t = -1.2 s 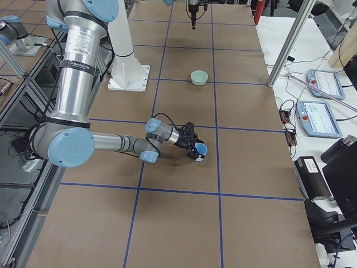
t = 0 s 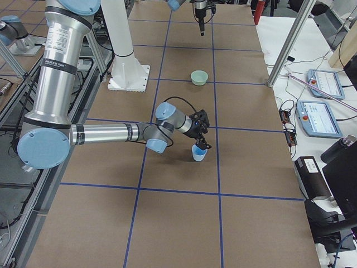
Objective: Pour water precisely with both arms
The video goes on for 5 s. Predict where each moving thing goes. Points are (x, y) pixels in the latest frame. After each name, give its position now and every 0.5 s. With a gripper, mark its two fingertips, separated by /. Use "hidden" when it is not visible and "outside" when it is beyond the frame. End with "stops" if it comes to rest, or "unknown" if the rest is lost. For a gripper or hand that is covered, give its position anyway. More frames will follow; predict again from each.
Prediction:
pale green bowl: (199, 78) (199, 78) (199, 78) (199, 77) (202, 71) (205, 64) (202, 55) (196, 44) (191, 35) stops
robot's left gripper: (200, 30)/(201, 36) (205, 48)/(208, 54) (202, 66)/(204, 71) (197, 70)/(199, 76) (197, 74)/(198, 75) (202, 68)/(202, 68) (202, 45)/(202, 45) (194, 35)/(194, 35) (189, 30)/(189, 31) (189, 26)/(189, 29) (194, 14)/(193, 20)
robot's right gripper: (206, 134)/(210, 147) (219, 135)/(224, 150) (219, 136)/(226, 151) (218, 137)/(224, 153) (216, 139)/(223, 155) (215, 140)/(221, 156) (210, 140)/(215, 156) (210, 139)/(215, 156) (210, 137)/(215, 154) (209, 139)/(214, 156) (207, 143)/(212, 160)

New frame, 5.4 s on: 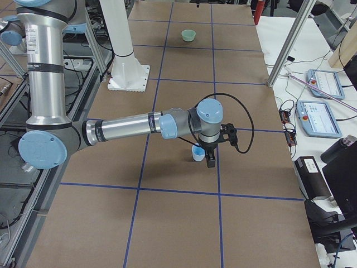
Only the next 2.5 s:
robot's left gripper: (199, 2)/(197, 8) outside/(196, 0) outside outside stops
robot's right gripper: (206, 147)/(210, 165) (201, 154)/(203, 173) (197, 157)/(198, 176) (196, 159)/(195, 179) (198, 158)/(198, 177) (200, 156)/(200, 175)

